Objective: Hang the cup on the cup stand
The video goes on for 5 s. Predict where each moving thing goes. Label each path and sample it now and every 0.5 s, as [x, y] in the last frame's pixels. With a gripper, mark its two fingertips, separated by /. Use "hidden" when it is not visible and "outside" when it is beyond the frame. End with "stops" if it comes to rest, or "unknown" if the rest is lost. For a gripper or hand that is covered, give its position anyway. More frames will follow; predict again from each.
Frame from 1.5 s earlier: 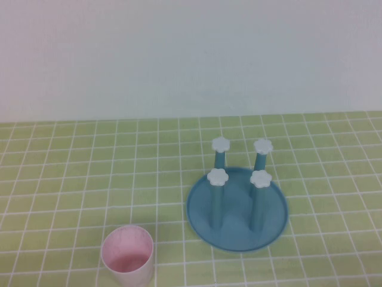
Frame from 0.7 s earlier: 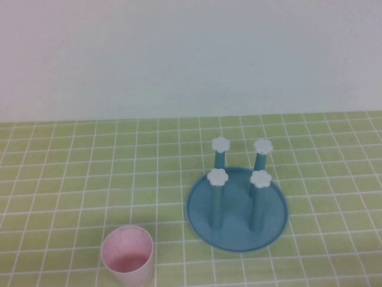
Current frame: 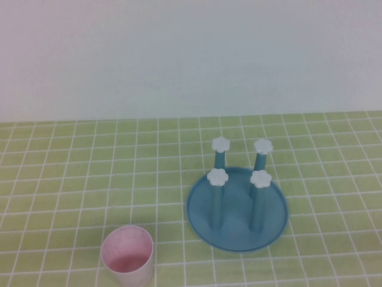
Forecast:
pink cup: [128, 257] [128, 257] [128, 257] [129, 257] [129, 257] [130, 257] [166, 211] [225, 154] [279, 175] [333, 195] [376, 211]
robot's left gripper: outside outside outside [50, 206]/[50, 206] [110, 227]/[113, 229] [108, 231]/[124, 242] [123, 236]/[123, 236] [232, 149]/[232, 149] [318, 187]/[318, 187] outside outside

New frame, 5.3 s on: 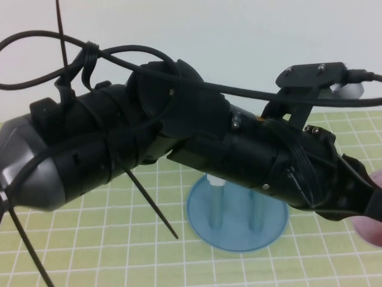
pink cup: [376, 208] [376, 210] [376, 212] hidden hidden hidden [361, 46] [368, 41] [370, 42] [372, 44] [373, 33]
robot's left gripper: outside [331, 186]/[373, 216] outside outside outside outside outside outside outside outside outside

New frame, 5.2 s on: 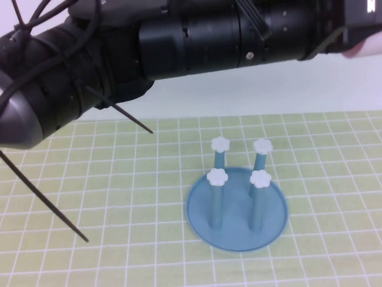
pink cup: [374, 25] hidden hidden hidden hidden hidden [343, 30] [296, 58] [237, 115] [216, 147] [219, 159]
robot's left gripper: outside outside outside outside outside [344, 57]/[345, 58] [128, 66]/[128, 66] [76, 134]/[76, 134] [61, 167]/[61, 167] [60, 164]/[60, 164] [58, 160]/[58, 160]
robot's right gripper: outside outside outside outside outside outside outside [265, 35]/[293, 25] [208, 112]/[231, 97] [207, 139]/[229, 123] [214, 137]/[238, 120]

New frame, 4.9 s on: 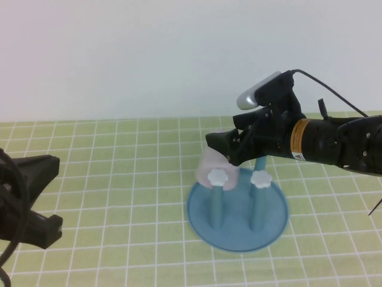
robot's left gripper: [58, 160]/[58, 160] [63, 179]/[63, 179] [68, 160]/[68, 160] [66, 160]/[66, 160] [67, 190]/[67, 190] [66, 194]/[66, 194] [66, 194]/[66, 194] [66, 194]/[66, 194] [66, 194]/[66, 194] outside outside
robot's right gripper: [211, 140]/[235, 125] [241, 74]/[267, 64] [350, 98]/[350, 97] outside outside outside outside outside outside outside outside

